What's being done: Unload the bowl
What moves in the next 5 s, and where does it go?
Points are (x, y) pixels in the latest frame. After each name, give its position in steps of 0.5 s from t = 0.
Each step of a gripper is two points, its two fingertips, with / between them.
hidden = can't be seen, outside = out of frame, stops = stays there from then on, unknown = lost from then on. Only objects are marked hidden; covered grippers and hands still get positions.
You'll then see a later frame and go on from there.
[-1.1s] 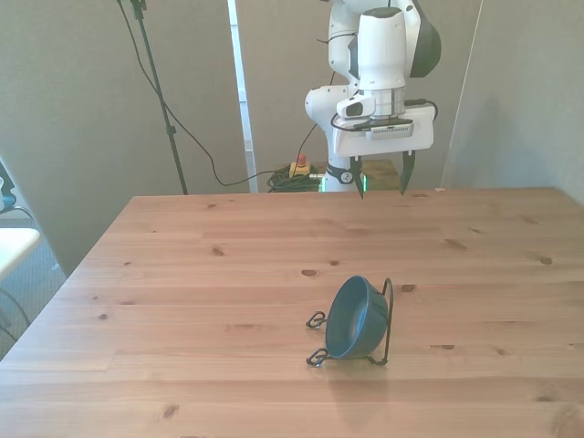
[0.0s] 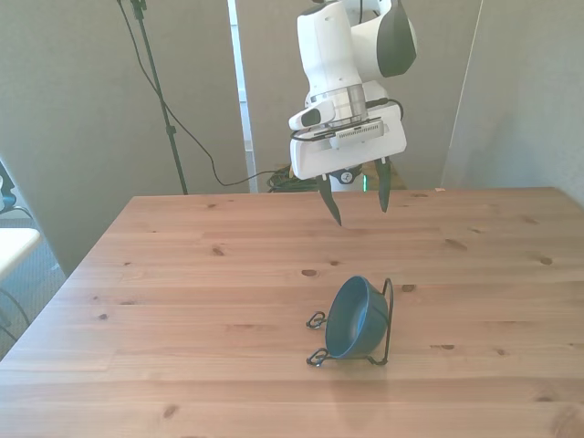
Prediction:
blue bowl: (356, 318) (356, 318) (356, 318) (356, 318) (356, 318) (356, 318) (356, 318) (356, 318) (352, 316) (343, 299) (337, 250)
gripper: (342, 220)/(383, 208) (337, 247)/(380, 232) (336, 264)/(380, 247) (327, 276)/(371, 257) (339, 289)/(378, 261) (354, 299)/(391, 269) (360, 297)/(392, 271) (361, 295)/(378, 279) (369, 289)/(372, 287) (362, 270)/(362, 270) (365, 203)/(365, 203)

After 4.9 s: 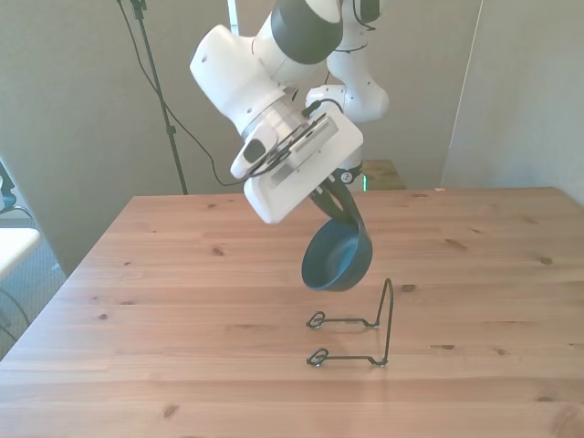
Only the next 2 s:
blue bowl: (338, 255) (335, 228) (334, 239) (336, 242) (336, 245)
gripper: (362, 211)/(362, 211) (357, 215)/(357, 215) (360, 235)/(360, 235) (361, 239)/(361, 239) (355, 244)/(369, 240)

